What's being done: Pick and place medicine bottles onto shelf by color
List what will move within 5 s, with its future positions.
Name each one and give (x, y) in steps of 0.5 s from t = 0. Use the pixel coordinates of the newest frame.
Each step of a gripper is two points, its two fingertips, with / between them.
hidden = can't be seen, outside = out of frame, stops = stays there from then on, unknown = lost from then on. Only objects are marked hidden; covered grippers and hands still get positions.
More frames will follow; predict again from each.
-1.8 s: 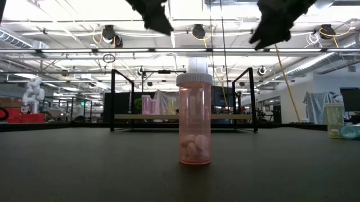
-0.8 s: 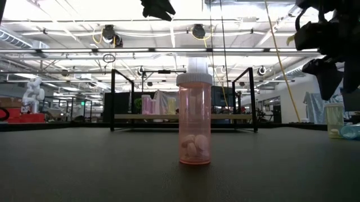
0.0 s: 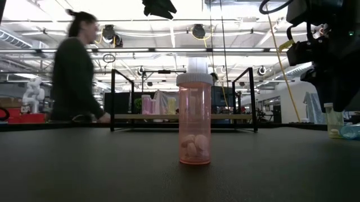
yellow medicine bottle: (335, 121) (306, 98) (233, 78) (179, 87) (172, 102) (174, 104) (176, 105) stops
robot's left gripper: (173, 18)/(176, 12) (165, 21)/(168, 17) (143, 7)/(148, 5) (138, 15)/(142, 12) (133, 19)/(137, 17) (130, 21)/(135, 19) (128, 23)/(132, 22) (127, 24)/(131, 22) (127, 24)/(130, 22) (135, 17)/(140, 12) (155, 5)/outside
robot's right gripper: (338, 111)/(327, 113) (325, 102)/(318, 104) (237, 64)/(235, 66) (175, 78)/(176, 78) (171, 97)/(172, 96) (173, 97)/(173, 97) (172, 97)/(173, 97) (172, 97)/(173, 97) (183, 64)/(185, 66) (250, 56)/(246, 61) (343, 78)/(353, 82)

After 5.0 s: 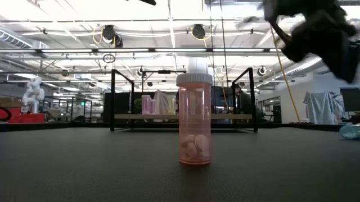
blue medicine bottle: (353, 132) (353, 132) (345, 131) (345, 131) (347, 131) (347, 131) (347, 131) (347, 131) (347, 130) (331, 113) (268, 43)
robot's left gripper: (155, 5)/outside (155, 8)/(159, 4) (152, 13)/(155, 10) (152, 13)/(155, 11) (152, 13)/(153, 12) (152, 12)/(154, 12) (156, 8)/(158, 5) (157, 6)/(160, 2) (157, 6)/(161, 1) (159, 4)/outside outside
robot's right gripper: (343, 78)/(353, 82) outside (351, 127)/outside (351, 127)/outside (337, 125)/outside (325, 107)/(339, 117) (332, 97)/(330, 102) (345, 123)/(336, 124) (352, 139)/(346, 138) (339, 129)/(341, 130) (243, 37)/(247, 44)

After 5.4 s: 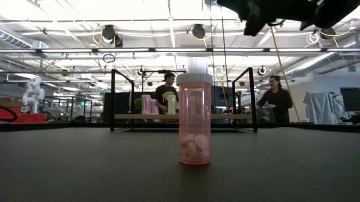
robot's right gripper: outside/(217, 2) outside outside outside outside outside outside outside outside outside outside

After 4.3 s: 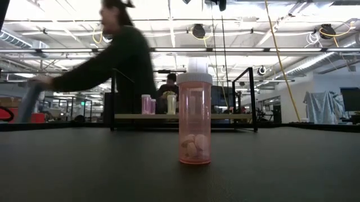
blue medicine bottle: hidden hidden hidden hidden (190, 51) (195, 91) (200, 100) (198, 101) (200, 104) (208, 109) (211, 111)
robot's right gripper: outside outside outside outside (190, 43)/(192, 46) (190, 90)/(192, 91) (192, 96)/(194, 96) (193, 97)/(195, 98) (193, 102)/(195, 102) (192, 97)/(196, 98) (211, 104)/(211, 103)

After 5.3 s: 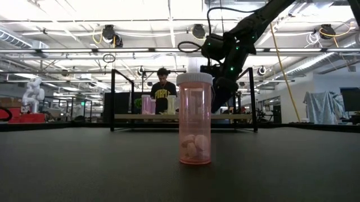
blue medicine bottle: (211, 111) (211, 111) (204, 72) (196, 34) (195, 24) (195, 24) (195, 24) (195, 24) (197, 22) (202, 17) (206, 12)
robot's left gripper: outside outside outside (188, 20)/(183, 20) (191, 21)/(186, 21) (190, 25)/(186, 26) (189, 27)/(184, 29) (189, 27)/(184, 29) (187, 28)/(185, 29) (188, 29)/(186, 30) (190, 29)/(191, 28)
robot's right gripper: (212, 112)/(212, 111) (212, 113)/(212, 112) (201, 62)/(203, 68) (195, 23)/(196, 32) (195, 19)/(196, 29) (195, 20)/(196, 29) (195, 19)/(196, 29) (195, 19)/(196, 29) (195, 19)/(196, 29) (195, 15)/(195, 29) outside

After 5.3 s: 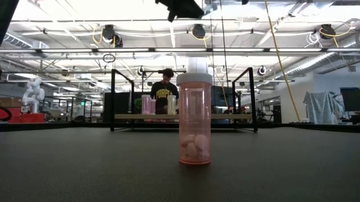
blue medicine bottle: (209, 9) hidden hidden hidden hidden (206, 15) (199, 51) (190, 97) (191, 77) (192, 23) (188, 14)
robot's left gripper: (201, 18)/(203, 15) outside outside outside outside (199, 15)/(202, 1) (154, 4)/outside (151, 14)/(155, 9) (152, 13)/(154, 9) (168, 24)/(168, 16) (183, 18)/(178, 6)
robot's right gripper: outside outside outside outside outside outside (183, 58)/(185, 61) (182, 93)/(185, 94) (184, 89)/(186, 89) (189, 12)/(190, 18) outside/(186, 6)

